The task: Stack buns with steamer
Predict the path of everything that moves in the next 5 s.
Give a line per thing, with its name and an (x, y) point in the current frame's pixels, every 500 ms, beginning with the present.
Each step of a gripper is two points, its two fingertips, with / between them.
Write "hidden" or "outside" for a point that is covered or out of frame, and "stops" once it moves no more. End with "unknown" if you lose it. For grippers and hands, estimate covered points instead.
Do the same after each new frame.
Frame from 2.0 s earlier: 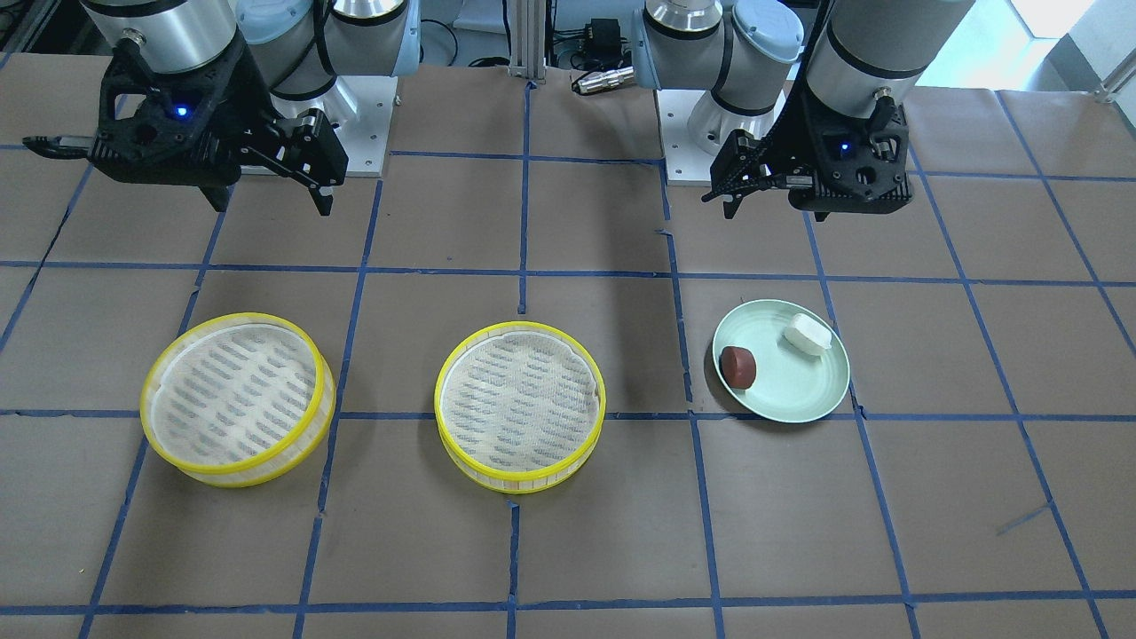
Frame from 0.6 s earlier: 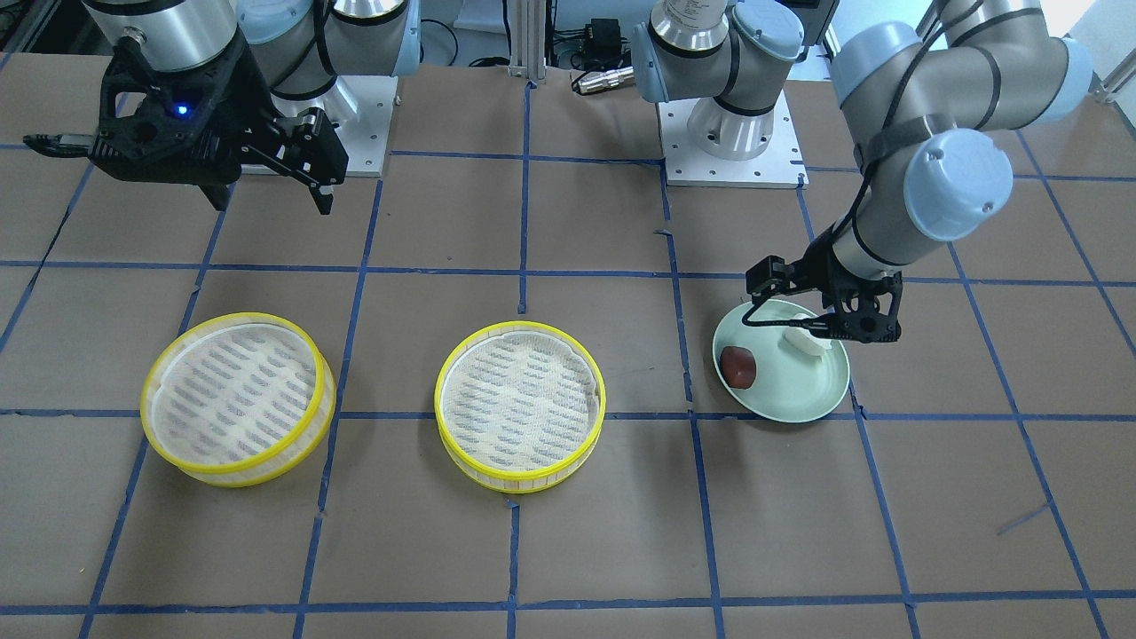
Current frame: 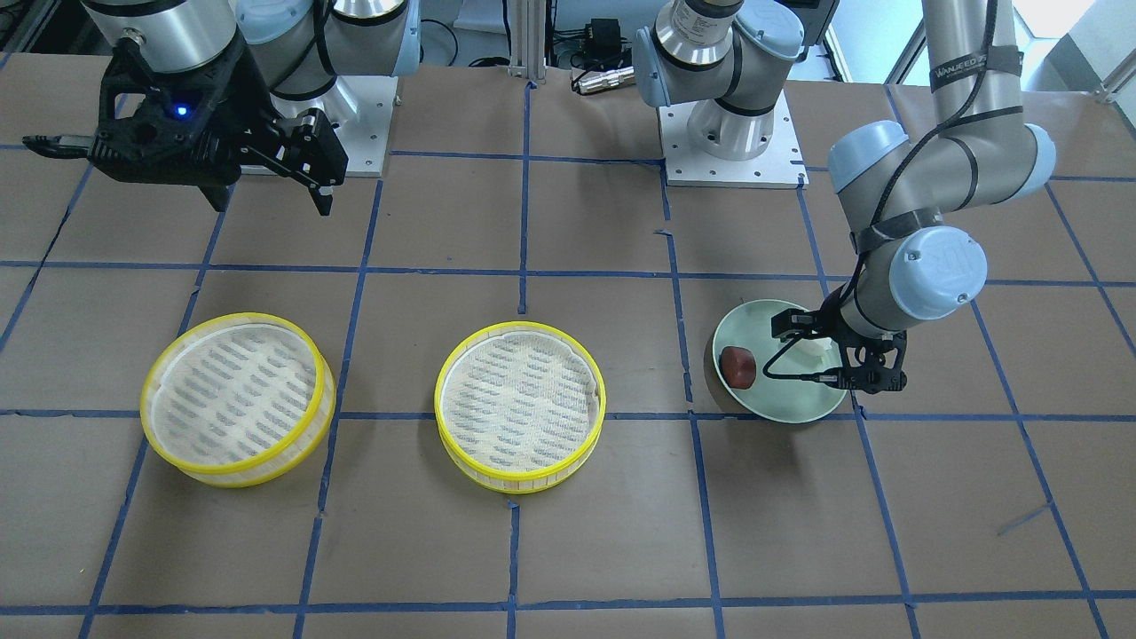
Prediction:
white bun: (808, 334) hidden hidden hidden hidden hidden (525, 364) hidden (531, 350) hidden hidden
yellow-rimmed steamer basket: (238, 399) (238, 399) (238, 399) (238, 399) (238, 399) (238, 399) (238, 399) (234, 396) (260, 389) (375, 384) (490, 378)
robot's left gripper: (846, 336)/(784, 335) (835, 337)/(780, 335) (809, 330)/(789, 329) (820, 344)/(815, 343) (685, 349)/(681, 349) (543, 359)/(536, 360) (537, 356)/(487, 360) (657, 386)/(589, 381) (741, 380)/(679, 370) (759, 375)/(707, 366) (744, 373)/(725, 370)
robot's right gripper: (324, 208)/(229, 205) (324, 208)/(229, 205) (298, 219)/(204, 214) (182, 292)/(99, 284) (139, 378)/(60, 381) (169, 389)/(99, 396) (183, 384)/(126, 390) (158, 390)/(151, 391) (161, 387)/(154, 388) (280, 384)/(273, 384) (400, 366)/(393, 365)

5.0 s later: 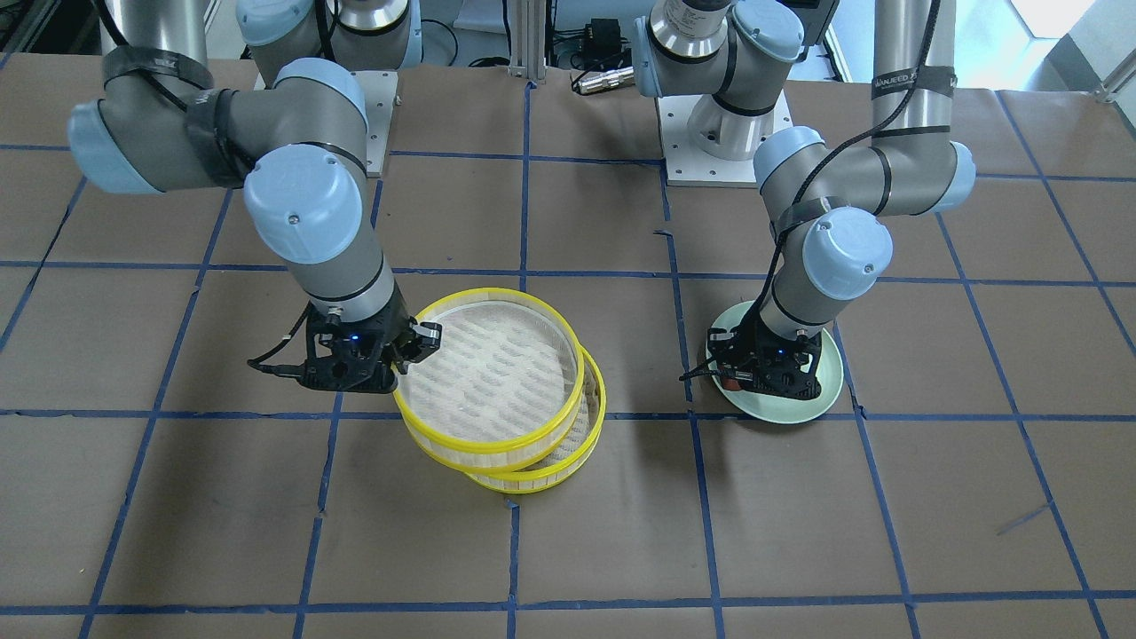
brown bun: (737, 369) (741, 372) (681, 372) (609, 372) (538, 371) (553, 373) (568, 376) (578, 380) (559, 390) (522, 409) (495, 422)
yellow-rimmed steamer basket: (490, 378) (513, 375) stops
robot's left gripper: (744, 373)/(725, 370) (750, 374)/(742, 373) (685, 368)/(679, 367) (618, 364)/(612, 363) (546, 375)/(540, 374) (551, 382)/(545, 381) (574, 386)/(567, 385) (600, 377)/(540, 373) (598, 359)/(527, 354) (591, 356)/(519, 348) (708, 343)/(632, 336)
robot's right gripper: (400, 366)/(393, 365) (431, 358)/(424, 357) (435, 359)/(429, 358) (437, 360)/(431, 360) (438, 362)/(431, 362) (443, 364)/(435, 364) (454, 367)/(406, 364) (402, 290)/(319, 281) (365, 213)/(276, 206) stops

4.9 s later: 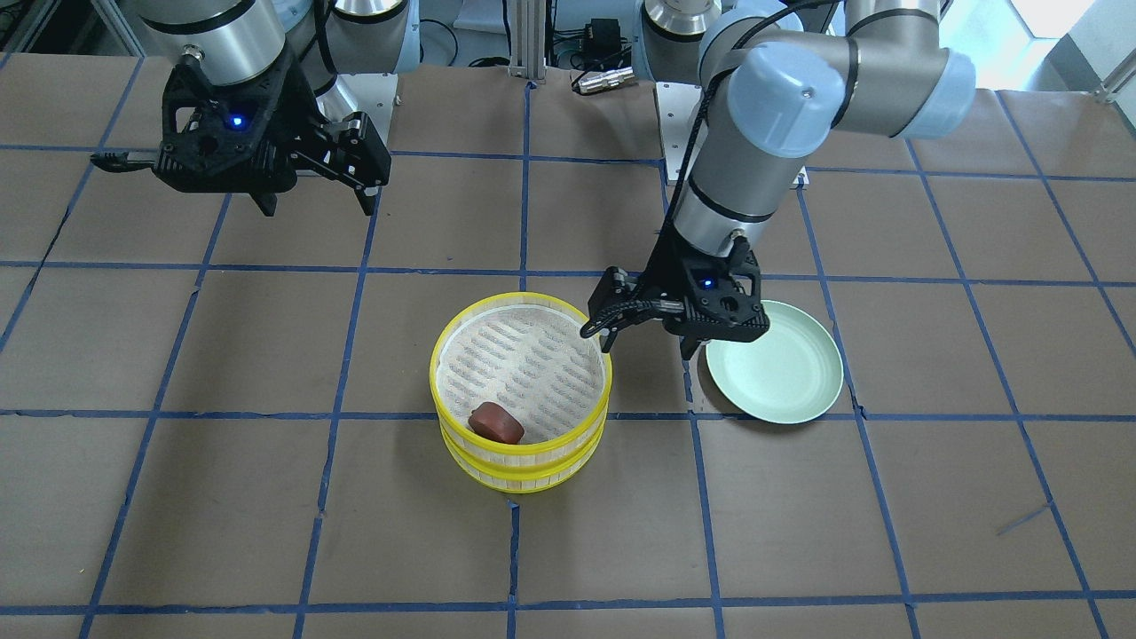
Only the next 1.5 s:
robot's left gripper: (676, 357)/(602, 350) (807, 276)/(723, 266) (849, 213)/(762, 207) (831, 214)/(748, 208)

